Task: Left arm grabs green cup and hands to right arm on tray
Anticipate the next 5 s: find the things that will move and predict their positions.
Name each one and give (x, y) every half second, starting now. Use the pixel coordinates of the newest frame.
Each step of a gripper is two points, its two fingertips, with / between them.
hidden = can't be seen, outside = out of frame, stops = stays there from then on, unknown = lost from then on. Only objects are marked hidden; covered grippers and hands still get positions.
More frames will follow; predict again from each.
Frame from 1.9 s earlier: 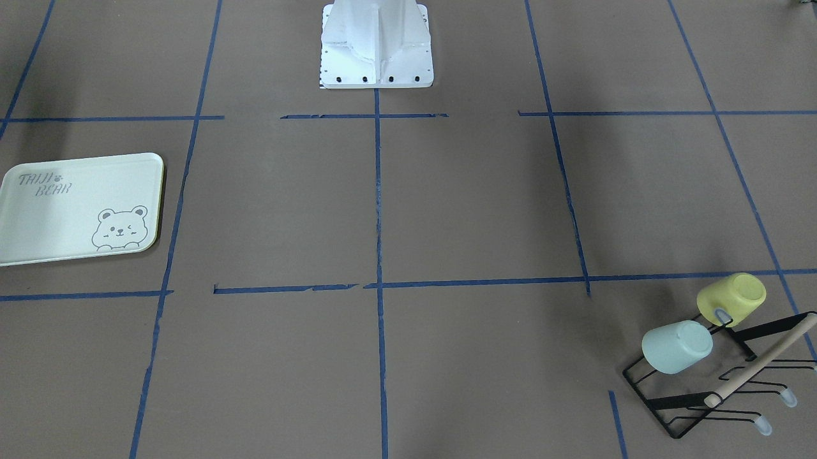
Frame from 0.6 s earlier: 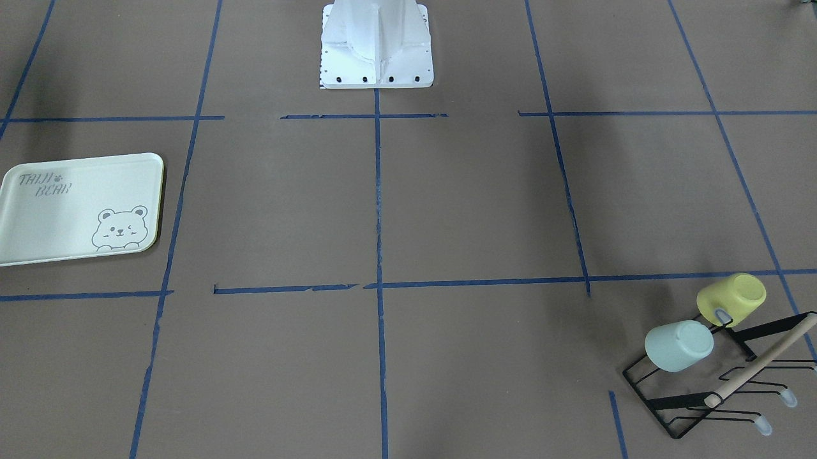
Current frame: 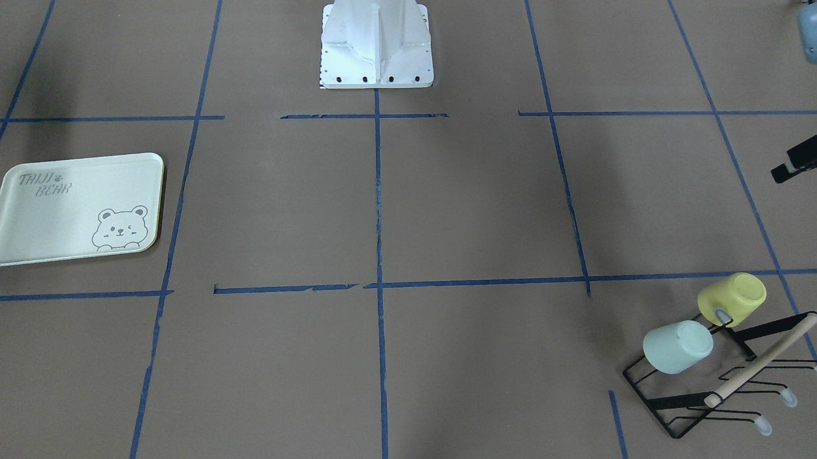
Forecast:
pale green cup: (677, 347) (677, 347) (677, 347) (677, 347) (677, 347) (677, 347) (684, 338) (700, 316) (717, 295) (659, 260) (525, 211)
robot's left gripper: outside/(776, 178) (740, 225)/(695, 241) (717, 290)/(675, 312) (710, 310)/(666, 334) (709, 329)/(665, 352) (705, 332)/(662, 354) (699, 336)/(661, 355) (715, 343)/(683, 358) (752, 309)/(721, 324) (680, 237)/(651, 252) (538, 193)/(511, 205)
robot's right gripper: outside outside outside outside outside outside outside outside outside (18, 143)/outside (121, 142)/(83, 174)

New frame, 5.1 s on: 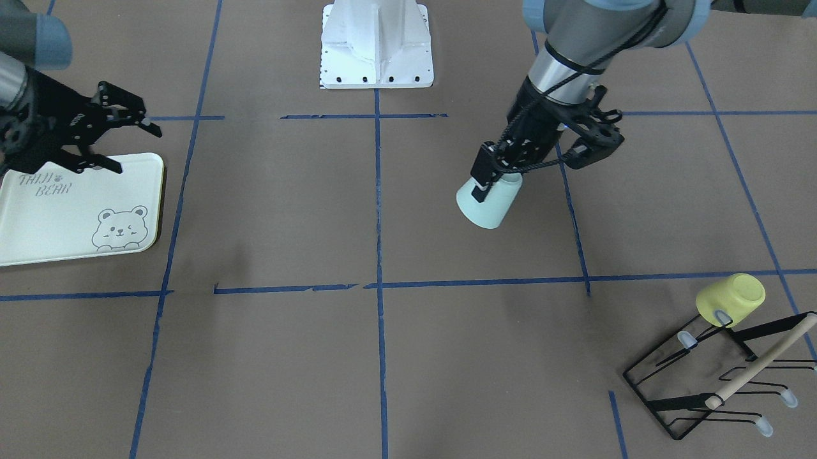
pale green cup: (489, 198) (423, 156) (408, 118) (404, 80) (400, 52) (396, 36) (391, 20) (388, 11) (387, 8) (386, 4) (390, 1)
robot's left gripper: (506, 188)/(480, 198) (431, 152)/(410, 152) (410, 113)/(396, 106) (398, 82)/(392, 73) (404, 43)/(404, 37) (396, 22)/(397, 15) (391, 11)/(392, 2) (386, 3)/outside (383, 0)/outside outside outside
robot's right gripper: (156, 136)/(119, 169) (250, 94)/(217, 129) (290, 44)/(269, 86) outside/(330, 43) outside/(344, 32) outside/(352, 21) outside/(362, 7) outside outside outside outside

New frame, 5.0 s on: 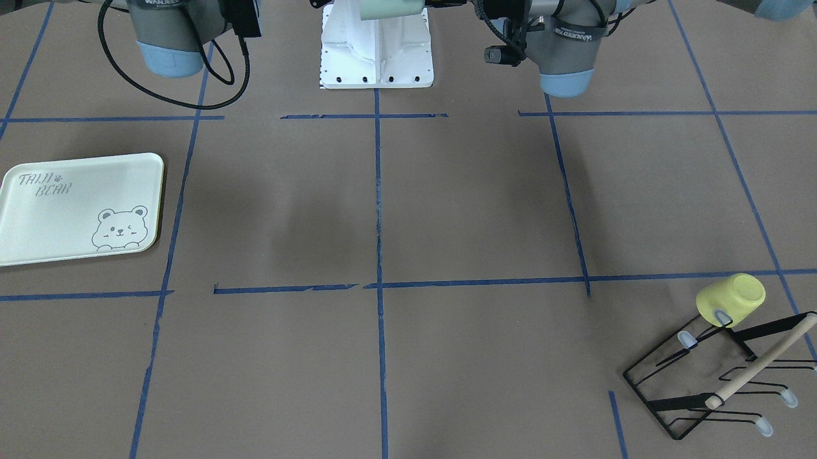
pale green cup: (391, 1) (372, 8) (353, 14) (273, 60) (162, 126) (79, 176) (59, 188) (39, 200) (38, 203) (48, 203) (57, 202)
robot's left gripper: outside (396, 2)/outside (401, 7)/outside (407, 24)/(416, 20) (429, 96)/(441, 98) (456, 156)/(453, 154) (506, 201)/(483, 200) (544, 226)/(512, 226) (578, 235)/(542, 238) (590, 231)/(553, 234) (591, 230)/(554, 234)
robot's right gripper: outside outside outside (289, 29)/(289, 31) (173, 124)/(173, 125) (66, 176)/(65, 177) (35, 203)/(34, 203) (40, 206)/(38, 207) (64, 190)/(62, 190) (73, 194)/(71, 194) (77, 195)/(73, 196)

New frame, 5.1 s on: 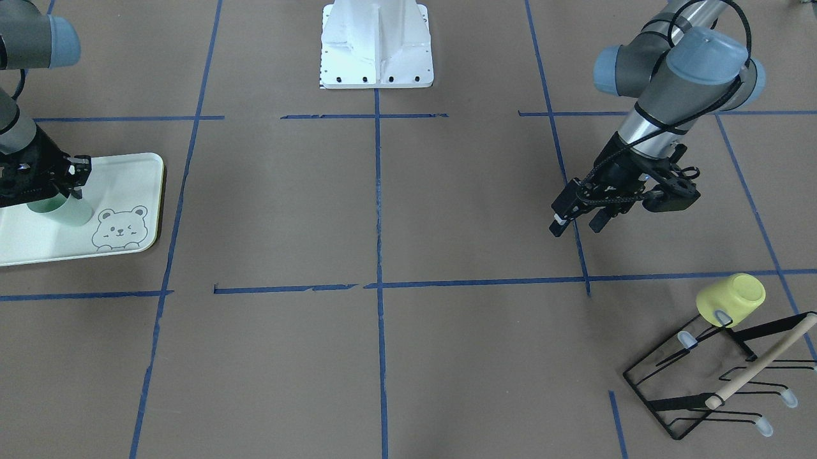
robot's left gripper: (590, 230)/(554, 233) (590, 230)/(554, 233) (625, 218)/(586, 219) (728, 176)/(679, 172) outside/(794, 121) outside outside outside/(811, 104) outside/(811, 105) outside/(814, 110) outside/(814, 116)
robot's right gripper: (80, 195)/(74, 197) (87, 191)/(68, 195) (65, 171)/(6, 181) outside outside outside outside stops

